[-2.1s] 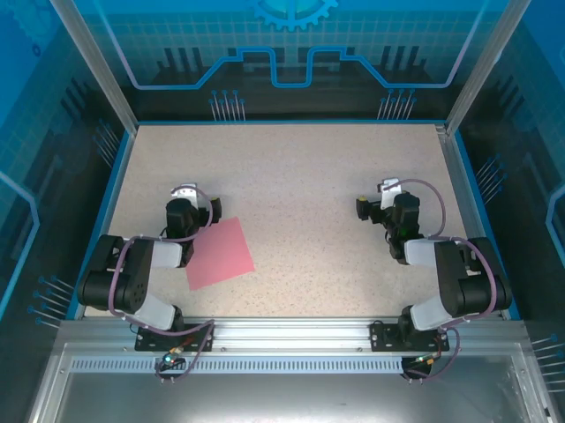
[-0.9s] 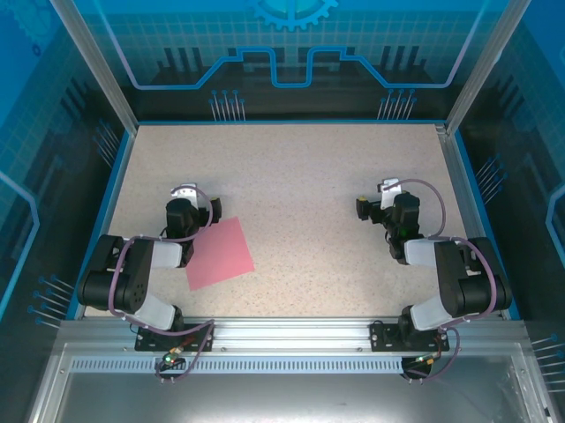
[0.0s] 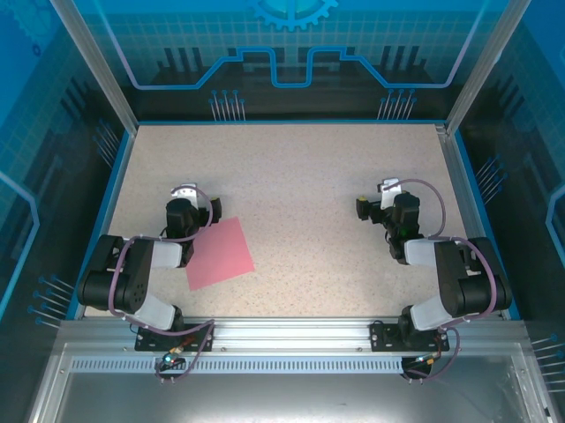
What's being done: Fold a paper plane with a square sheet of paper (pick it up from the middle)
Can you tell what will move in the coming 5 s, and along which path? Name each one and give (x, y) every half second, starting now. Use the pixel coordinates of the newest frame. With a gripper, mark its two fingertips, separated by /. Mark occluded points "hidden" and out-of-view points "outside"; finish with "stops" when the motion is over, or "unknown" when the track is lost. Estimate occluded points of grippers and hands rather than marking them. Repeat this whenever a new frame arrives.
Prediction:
pink square sheet of paper: (215, 252) (215, 252) (215, 252) (215, 252) (219, 252) (239, 254) (267, 256) (267, 256) (267, 256) (275, 254) (288, 251)
robot's left gripper: (183, 201)/(212, 199) (178, 194)/(208, 192) (171, 197)/(199, 187) (208, 230)/(230, 217) (226, 257)/(250, 244) (262, 250)/(288, 242) (275, 240)/(302, 236) (211, 244)/(236, 230) (203, 248)/(228, 234) (212, 251)/(237, 238) (221, 250)/(245, 238)
robot's right gripper: (363, 198)/(392, 193) (361, 202)/(390, 196) (361, 186)/(390, 180) (355, 193)/(379, 195) (326, 222)/(353, 224) (338, 222)/(367, 227) (335, 221)/(357, 226) (269, 220)/(284, 219) (255, 269)/(270, 266) (283, 260)/(297, 260) (280, 236)/(294, 235)

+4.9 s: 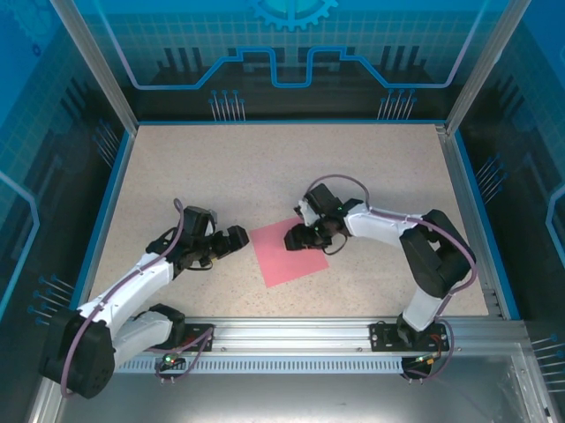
pink square sheet of paper: (288, 251) (289, 250) (310, 244) (314, 248) (314, 248) (314, 248) (314, 248) (313, 248) (313, 248) (304, 240) (296, 232)
robot's left gripper: (220, 252)/(244, 239) (221, 248)/(245, 237) (231, 249)/(256, 239) (242, 246)/(267, 238) (232, 240)/(258, 233) stops
robot's right gripper: (288, 248)/(302, 247) (281, 234)/(295, 234) (306, 226)/(319, 230) (310, 232)/(329, 235) (305, 242)/(335, 235) (300, 243)/(330, 237) (299, 248)/(328, 243) (300, 248)/(328, 244) (304, 247)/(323, 244) (311, 241)/(318, 240) (294, 221)/(301, 223)

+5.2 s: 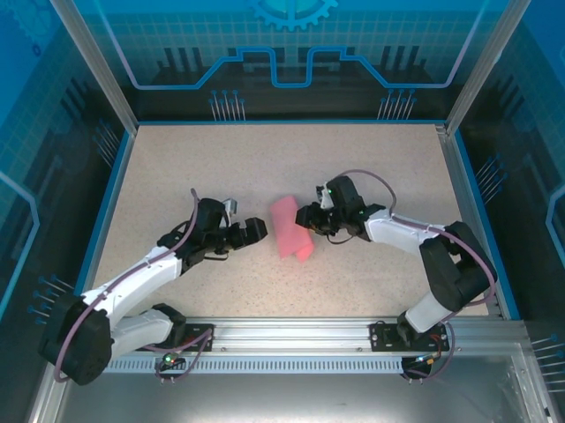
pink square sheet of paper: (292, 229) (299, 237) (302, 244) (300, 247) (299, 245) (300, 236) (293, 228) (291, 230) (294, 233) stops
robot's left gripper: (242, 240)/(265, 230) (264, 244)/(285, 234) (275, 247)/(291, 240) (283, 250)/(296, 245) (286, 251)/(295, 247) (278, 245)/(291, 241) (250, 225)/(265, 217) (254, 225)/(271, 217) (242, 219)/(263, 207) stops
robot's right gripper: (296, 221)/(302, 224) (305, 239)/(316, 245) (308, 242)/(321, 246) (309, 242)/(321, 247) (302, 243)/(313, 247) (302, 237)/(309, 240) (292, 212)/(298, 216) (292, 227)/(304, 234) (298, 229)/(313, 233) (300, 233)/(317, 237) (297, 233)/(317, 238)

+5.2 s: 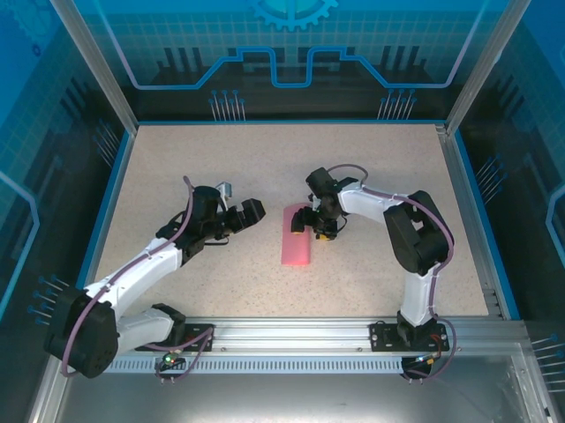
robot's left gripper: (240, 221)/(262, 210) (248, 224)/(267, 214) (272, 219)/(272, 219) (287, 228)/(287, 228) (288, 232)/(288, 232) stops
robot's right gripper: (297, 233)/(317, 238) (297, 233)/(318, 238) (297, 234)/(318, 238) (297, 234)/(318, 238) (298, 235)/(318, 238) (297, 234)/(318, 237) (300, 220)/(301, 221) (301, 234)/(301, 234) (305, 240)/(306, 240) (305, 241)/(306, 241) (307, 248)/(308, 248)

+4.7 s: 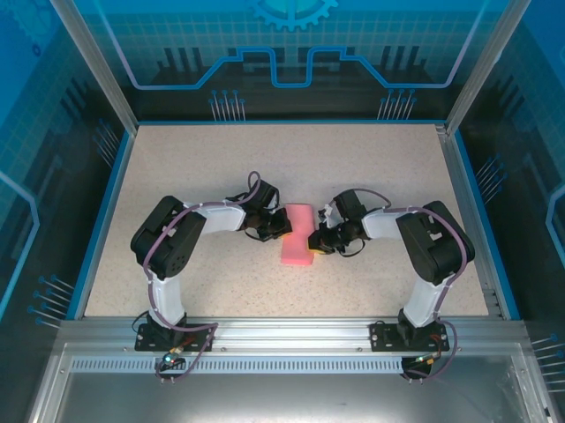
robot's right gripper: (307, 249)/(308, 249) (305, 247)/(306, 247) (307, 253)/(308, 253) (308, 260)/(309, 260) (306, 262)/(307, 262) (310, 250)/(310, 250) (311, 240)/(311, 241) (308, 230)/(309, 230) (310, 228)/(311, 228) (309, 215)/(310, 215) (311, 217)/(311, 217)

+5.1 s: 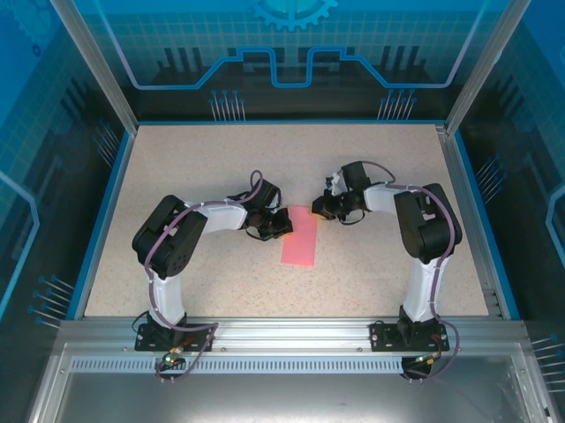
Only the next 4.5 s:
robot's right gripper: (310, 213)/(311, 213) (312, 213)/(312, 213) (312, 207)/(313, 207) (314, 209)/(314, 210) (312, 207)/(312, 208) (313, 209)/(314, 210) (310, 215)/(311, 215) (310, 221)/(311, 221) (311, 242)/(312, 243) (310, 244)/(311, 245)

